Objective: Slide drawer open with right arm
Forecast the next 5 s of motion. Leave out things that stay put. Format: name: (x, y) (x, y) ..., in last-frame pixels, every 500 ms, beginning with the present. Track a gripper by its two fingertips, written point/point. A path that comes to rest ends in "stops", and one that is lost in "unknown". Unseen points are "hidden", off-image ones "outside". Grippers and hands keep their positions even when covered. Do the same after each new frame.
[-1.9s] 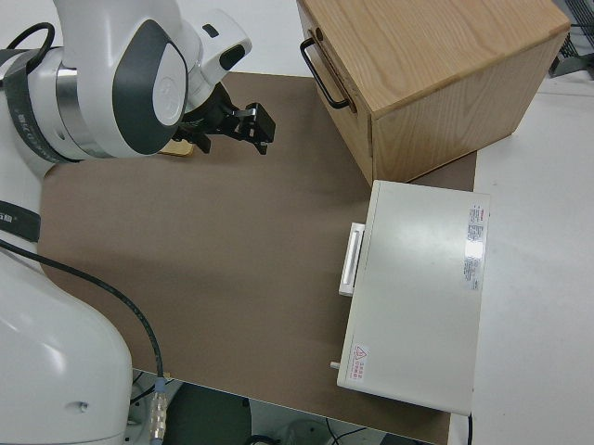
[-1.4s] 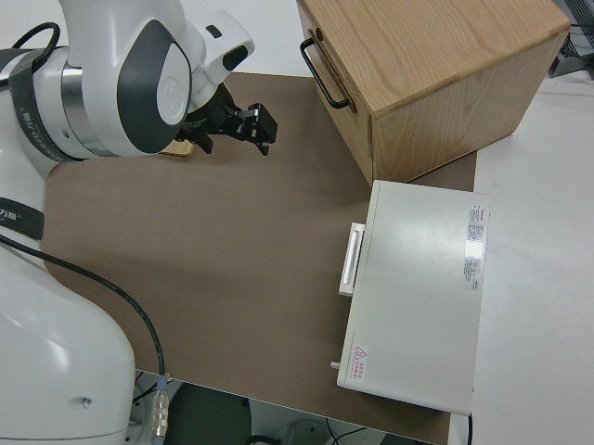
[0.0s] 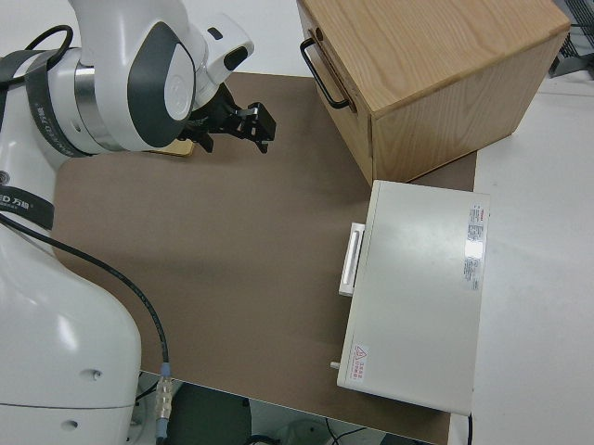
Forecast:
robot's right gripper: (266, 149)/(215, 149) (267, 146)/(218, 146) (268, 147)/(219, 147) (270, 146)/(222, 146) (273, 147)/(226, 148) (276, 146)/(230, 147) (283, 141)/(238, 144) (270, 139)/(228, 150) (271, 123)/(240, 150) (257, 117)/(245, 151) (255, 101)/(256, 138)

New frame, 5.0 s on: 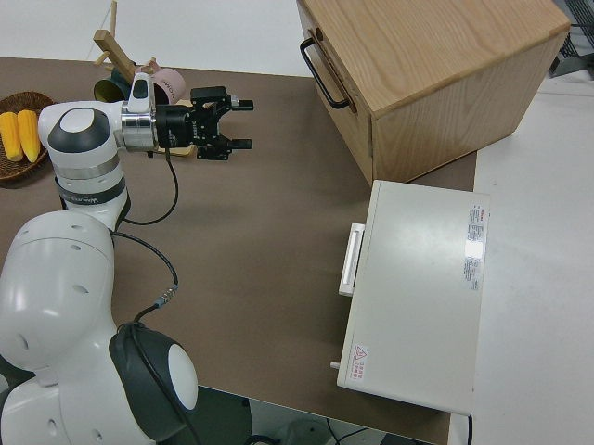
wooden drawer with black handle: (397, 50) (397, 50) (396, 50) (395, 51) (393, 52) (375, 60) (340, 77) (311, 90) (288, 102) (278, 107) (276, 108)
small green carton: hidden hidden hidden hidden hidden hidden (306, 111) (292, 118) (268, 130) (258, 136) (255, 138)
robot's right gripper: (255, 101)/(256, 138) (281, 74)/(284, 112) (315, 57)/(317, 93) (329, 54)/(330, 85) (329, 71)/(329, 77) (310, 81)/(310, 87) (270, 100)/(270, 106) (236, 116)/(237, 122) (210, 131)/(211, 136) (202, 137)/(203, 142) (195, 130)/(200, 149)

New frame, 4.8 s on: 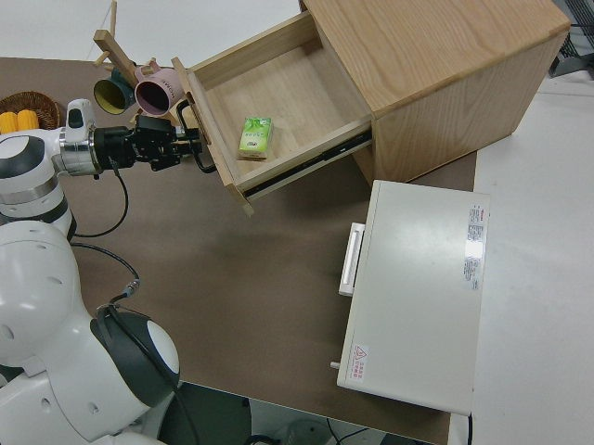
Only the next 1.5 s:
robot's right gripper: (201, 136)/(203, 145) (185, 125)/(193, 153) (167, 141)/(173, 168) (169, 150)/(157, 172)

